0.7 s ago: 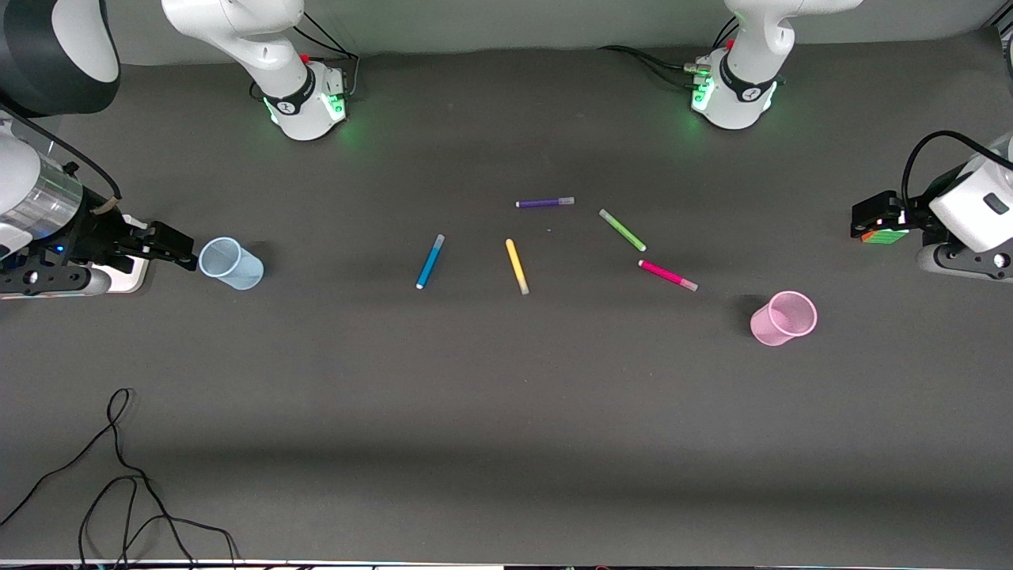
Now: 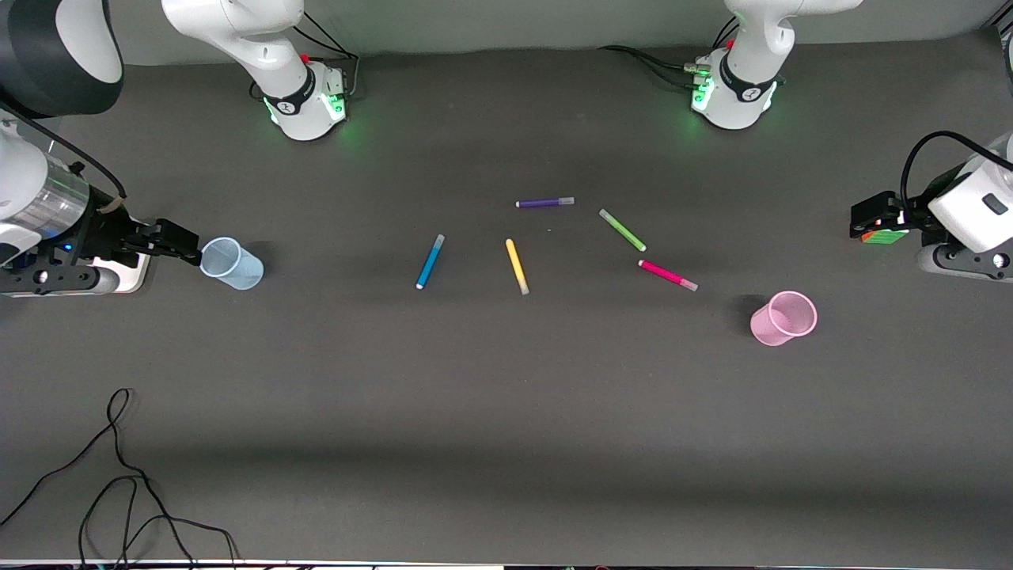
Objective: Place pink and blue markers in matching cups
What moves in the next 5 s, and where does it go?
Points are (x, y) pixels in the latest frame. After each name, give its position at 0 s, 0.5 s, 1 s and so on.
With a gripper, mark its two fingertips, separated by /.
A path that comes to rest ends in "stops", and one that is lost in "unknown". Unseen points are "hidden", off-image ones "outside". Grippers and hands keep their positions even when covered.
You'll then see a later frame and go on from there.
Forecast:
blue marker: (429, 261) (429, 261) (429, 261) (429, 261) (429, 262) (430, 262) (424, 265) (385, 275) (327, 282) (250, 285) (215, 282)
pink marker: (668, 275) (668, 275) (668, 275) (668, 275) (668, 275) (668, 275) (668, 275) (668, 275) (668, 278) (668, 283) (701, 280)
robot's left gripper: (855, 232)/(921, 240) (801, 219)/(863, 213) (714, 211)/(761, 178) (673, 231)/(702, 188) (668, 259)/(691, 222) (667, 273)/(686, 240) (658, 285)/(676, 253) (658, 290)/(677, 259) (662, 286)/(671, 270) (664, 284)/(667, 278) (688, 309)/(691, 302)
robot's right gripper: (141, 262)/(199, 260) (231, 250)/(281, 253) (311, 252)/(353, 261) (387, 268)/(424, 282) (408, 273)/(439, 288) (412, 269)/(435, 280) (420, 274)/(426, 277) (394, 281)/(401, 283) (310, 299)/(318, 302) (228, 301)/(238, 302) (191, 300)/(201, 300)

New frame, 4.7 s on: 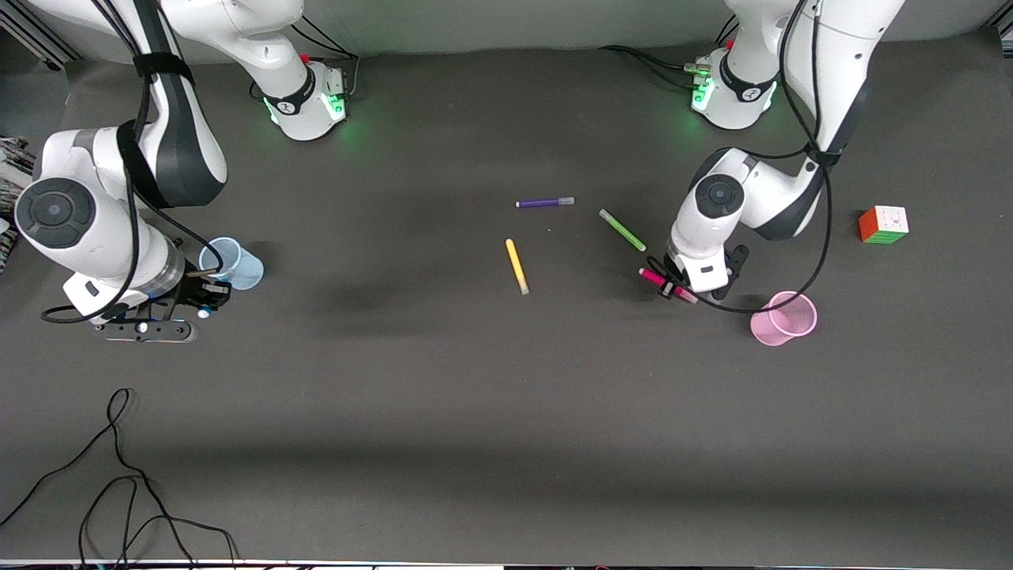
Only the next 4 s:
blue marker: (215, 287) (214, 277) (213, 268) (214, 262) (220, 266) stops
pink marker: (668, 285) (728, 276) (788, 267) (832, 262) (820, 271) (804, 285) (793, 290) (791, 300) (789, 310)
robot's left gripper: (667, 291)/(671, 285) (702, 310)/(707, 303) (799, 282)/(807, 277) (826, 261)/(835, 260) (815, 276)/(824, 275) (794, 289)/(803, 289) (785, 291)/(801, 291) (798, 300)/(847, 300) (839, 261)/(899, 264)
robot's right gripper: (204, 304)/(214, 305) (183, 288)/(193, 288) (188, 282)/(197, 282) (201, 272)/(210, 273) (199, 268)/(221, 269) (175, 263)/(222, 266) (157, 274)/(213, 274) (154, 275)/(209, 275) (152, 257)/(207, 256)

